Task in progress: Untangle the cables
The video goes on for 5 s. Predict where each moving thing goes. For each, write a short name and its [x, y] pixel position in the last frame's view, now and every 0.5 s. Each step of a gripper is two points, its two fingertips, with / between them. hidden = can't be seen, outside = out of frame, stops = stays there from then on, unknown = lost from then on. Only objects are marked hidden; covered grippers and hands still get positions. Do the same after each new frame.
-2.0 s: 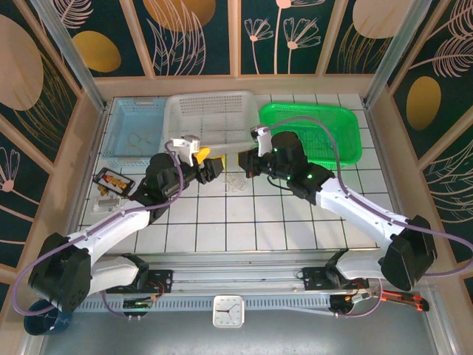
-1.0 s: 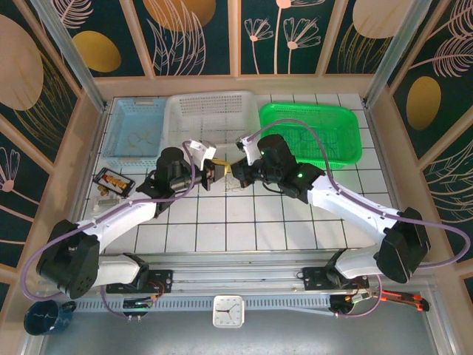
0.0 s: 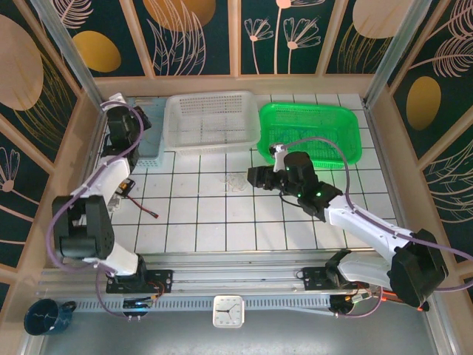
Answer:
robot's left gripper: [135, 110]/[135, 110] [124, 126]/[136, 118] [125, 115]/[145, 103] [165, 164]/[179, 153] [163, 168]/[175, 157] [162, 167]/[175, 156] [164, 167]/[176, 157] [185, 171]/[199, 167] [208, 174]/[225, 176] [219, 174]/[235, 178] [221, 175]/[236, 179]
robot's right gripper: [248, 171]/[260, 169] [252, 173]/[264, 172] [246, 177]/[259, 175] [229, 190]/[238, 186] [219, 195]/[228, 190] [227, 189]/[228, 189] [225, 167]/[225, 167] [229, 160]/[229, 160] stops

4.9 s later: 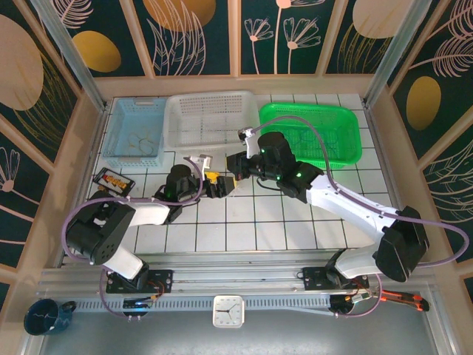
thin white cable: [231, 177] [229, 174] [226, 171] [233, 171] [234, 175] [234, 175] [238, 172] [244, 158] [250, 145] [257, 132] [263, 121]
robot's left gripper: [220, 175]/[235, 179] [224, 180]/[237, 183] [226, 185]/[235, 187] [218, 188]/[230, 192] [218, 181]/[230, 186] [223, 181]/[234, 186] [232, 180]/[235, 182] [229, 186]/[229, 186] [222, 195]/[222, 195] stops
robot's right gripper: [226, 160]/[226, 160] [225, 156]/[225, 156] [223, 133]/[223, 133] [229, 134]/[229, 134] [230, 141]/[230, 141] [229, 141]/[229, 141] [228, 140]/[229, 140] [241, 104]/[241, 104] [287, 66]/[287, 66] [320, 39]/[320, 39] [316, 27]/[316, 27]

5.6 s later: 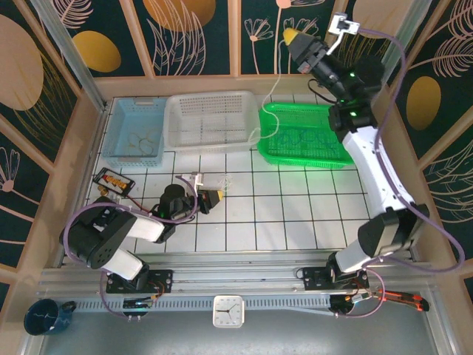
thin white cable: [271, 107] [229, 100] [216, 122] [215, 125] stops
thin white cable: [225, 183] [225, 183] [225, 183] [225, 177] [224, 173] [223, 171] [227, 171] [238, 170] [239, 167] [239, 166] [241, 159]
robot's left gripper: [221, 193]/[221, 193] [221, 192]/[221, 192] [221, 192]/[221, 192] [221, 188]/[221, 188] [221, 181]/[221, 181] [221, 181]/[221, 181] [221, 181]/[221, 181] [219, 180]/[221, 180] [214, 179]/[224, 179] [213, 178]/[221, 173] [217, 178]/[221, 167]
robot's right gripper: [286, 32]/[286, 32] [223, 44]/[223, 44] [212, 84]/[220, 87] [233, 114]/[242, 114] [232, 180]/[238, 179] [228, 180]/[232, 179] [232, 173]/[232, 173] [253, 167]/[254, 167] [251, 162]/[252, 162] [252, 162]/[252, 162] [250, 158]/[250, 158]

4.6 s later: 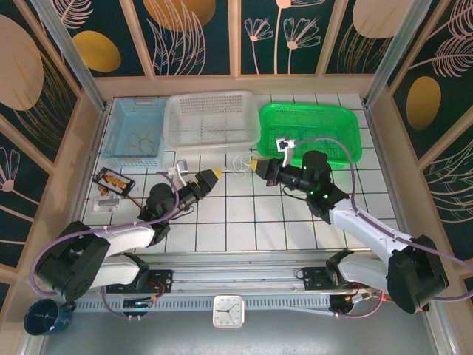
thin white cable: [239, 166] [240, 160] [236, 162] [235, 160] [235, 160] [235, 160] [237, 163] [233, 159] [222, 142] [209, 123] [202, 113]
robot's left gripper: [214, 179]/[220, 172] [218, 177]/[222, 166] [223, 175]/[226, 163] [224, 175]/[226, 164] [226, 177]/[227, 166] [227, 179]/[228, 169] [227, 171]/[227, 170] [196, 154]/[196, 154] [168, 126]/[168, 126] [160, 94]/[160, 94] [140, 68]/[140, 68]
robot's right gripper: [252, 162]/[252, 162] [249, 159]/[249, 159] [243, 160]/[243, 160] [242, 160]/[242, 160] [241, 159]/[241, 159] [241, 157]/[241, 157] [243, 162]/[243, 162] [271, 166]/[271, 166] [284, 178]/[285, 178] [293, 184]/[293, 184] [303, 188]/[303, 188]

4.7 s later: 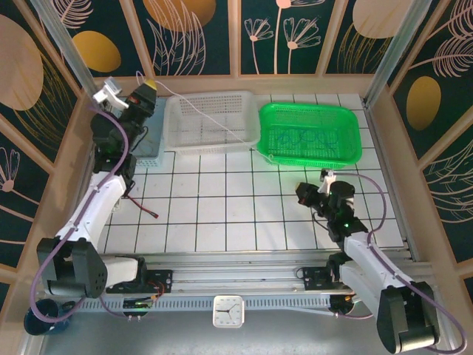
thin white cable: [205, 116] [200, 110] [173, 87] [158, 62] [178, 80] [180, 112] [185, 119] [190, 125] [194, 129] stops
robot's left gripper: [150, 82]/[150, 82] [145, 70]/[145, 70] [146, 46]/[146, 46] [139, 7]/[139, 7] [150, 17]/[150, 17] [171, 71]/[171, 71] [183, 93]/[200, 89] [152, 129]/[173, 125] [117, 167]/[144, 156] [117, 172]/[143, 164] [122, 163]/[149, 158]
robot's right gripper: [297, 185]/[298, 185] [300, 188]/[300, 188] [274, 173]/[282, 175] [274, 166]/[285, 168] [277, 168]/[289, 170] [279, 169]/[290, 171] [282, 170]/[295, 172] [302, 161]/[325, 169] [320, 165]/[346, 173] [323, 166]/[348, 171] [318, 158]/[343, 161]

